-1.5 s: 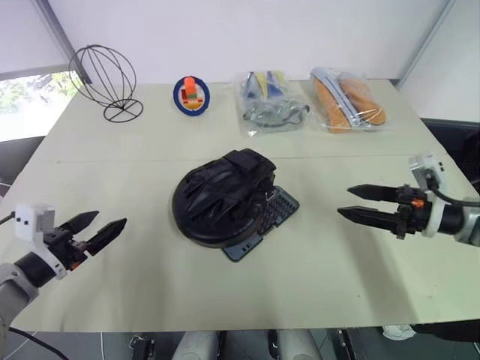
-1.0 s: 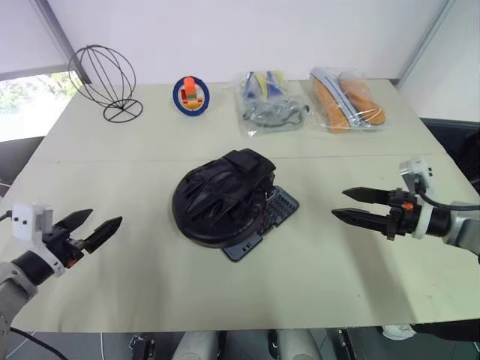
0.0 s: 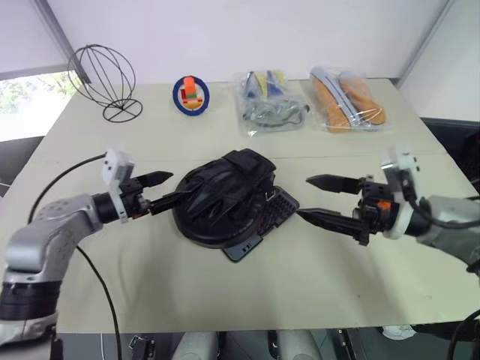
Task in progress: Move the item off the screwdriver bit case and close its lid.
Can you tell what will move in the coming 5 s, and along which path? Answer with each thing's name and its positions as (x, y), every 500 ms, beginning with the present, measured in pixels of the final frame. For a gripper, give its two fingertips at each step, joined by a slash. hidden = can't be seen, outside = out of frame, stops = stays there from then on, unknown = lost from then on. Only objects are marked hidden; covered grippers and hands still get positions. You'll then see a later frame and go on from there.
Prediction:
round black fabric bag: (223, 199) (209, 171) (196, 143) (134, 117) (112, 141) (91, 165) (85, 170) (82, 171) (81, 171) (86, 169) (86, 169)
left gripper: (173, 174)/(192, 191) (173, 155)/(187, 168) (173, 136)/(182, 146) (113, 111)/(122, 117) (90, 110)/(111, 113) (68, 109)/(100, 109) (135, 131)/(158, 138) (182, 170)/(193, 177) (213, 189)/(215, 194) (230, 177)/(232, 180) (237, 184)/(240, 188)
right gripper: (305, 180)/(295, 211) (306, 181)/(294, 210) (308, 182)/(292, 208) (308, 182)/(290, 206) (308, 179)/(291, 202) (308, 177)/(292, 199) (315, 179)/(300, 203) (319, 184)/(301, 210) (321, 191)/(303, 218) (323, 206)/(307, 236) (324, 209)/(307, 238)

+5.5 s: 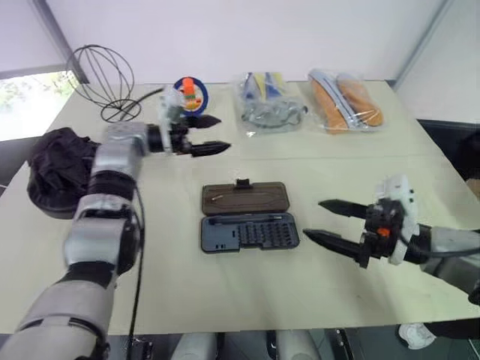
round black fabric bag: (76, 173) (78, 173) (73, 177) (73, 177) (68, 187) (70, 183) (72, 179) (73, 177) (73, 177) (73, 177) (77, 174)
screwdriver bit case: (248, 217) (248, 217) (245, 217) (245, 217) (239, 220) (240, 217) (241, 214) (240, 212) (242, 213) (245, 227) (248, 228)
left gripper: (221, 121)/(231, 145) (217, 218)/(215, 222) (217, 237)/(216, 241) (220, 232)/(217, 236) (217, 232)/(215, 236) (201, 206)/(199, 210) (185, 179)/(184, 184) (194, 173)/(193, 177) (209, 180)/(214, 183) (221, 219)/(223, 223) (214, 156)/(215, 158)
right gripper: (318, 203)/(302, 231) (308, 161)/(289, 182) (283, 160)/(269, 182) (268, 178)/(262, 193) (265, 186)/(263, 191) (267, 179)/(266, 183) (269, 172)/(268, 176) (272, 161)/(269, 169) (292, 134)/(282, 161) (319, 103)/(302, 137) (267, 208)/(266, 241)

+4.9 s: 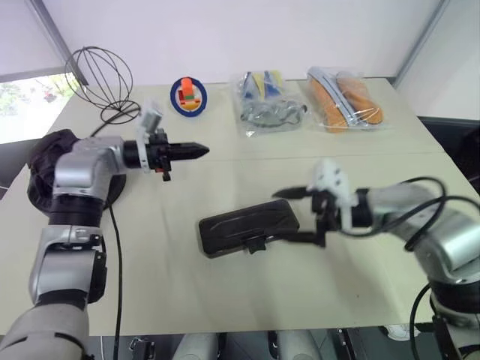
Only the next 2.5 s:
left gripper: (209, 148)/(209, 151) (236, 185)/(236, 187) (239, 199)/(238, 202) (242, 206)/(241, 211) (249, 203)/(248, 207) (257, 199)/(255, 203)
right gripper: (271, 195)/(271, 235) (249, 259)/(247, 264) (244, 250)/(246, 256) (238, 243)/(243, 251) (241, 238)/(244, 246) (243, 233)/(245, 240)

